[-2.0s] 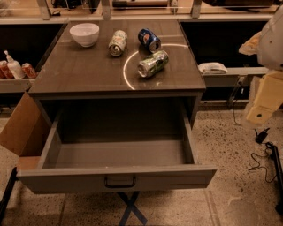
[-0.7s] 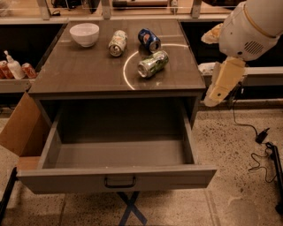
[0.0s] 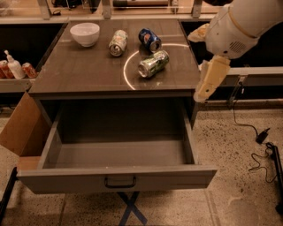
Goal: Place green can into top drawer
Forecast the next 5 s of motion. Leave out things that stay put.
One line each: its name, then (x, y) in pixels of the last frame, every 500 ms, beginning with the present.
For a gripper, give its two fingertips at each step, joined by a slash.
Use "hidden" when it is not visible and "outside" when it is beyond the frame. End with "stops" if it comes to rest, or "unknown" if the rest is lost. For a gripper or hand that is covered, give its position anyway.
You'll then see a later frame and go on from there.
green can: (153, 64) (153, 64) (153, 64) (153, 64) (153, 64) (153, 64) (153, 64) (153, 64) (152, 68) (151, 62) (151, 58)
robot gripper with yellow fingers: (197, 100)/(188, 38) (184, 95)/(172, 37) (172, 90)/(155, 37) (168, 89)/(152, 38) (168, 87)/(153, 38) (166, 85)/(152, 40) (164, 84)/(149, 41) (159, 84)/(147, 49) (154, 80)/(147, 60) (153, 73)/(145, 53) (152, 72)/(144, 49)

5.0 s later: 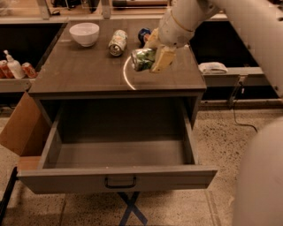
green can: (151, 58) (142, 73) (142, 76) (141, 85) (137, 97) (134, 107) (130, 117) (128, 121) (125, 123) (123, 126) (121, 130)
robot gripper with yellow fingers: (152, 72)/(144, 49) (145, 86)/(135, 63) (143, 89)/(134, 66) (141, 99)/(134, 75) (138, 110)/(130, 86) (134, 121)/(127, 97) (130, 130)/(124, 107) (127, 134)/(122, 111) (124, 135)/(119, 113) (122, 138)/(118, 117) (119, 141)/(117, 121)

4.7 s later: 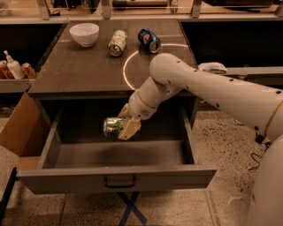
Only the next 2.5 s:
green can: (122, 127) (120, 131) (120, 134) (120, 134) (116, 137) (112, 140)
robot gripper with yellow fingers: (121, 139)/(118, 118) (118, 143)/(117, 123) (117, 146)/(118, 126) (118, 145)/(118, 125) (119, 149)/(121, 122) (121, 152)/(124, 120)

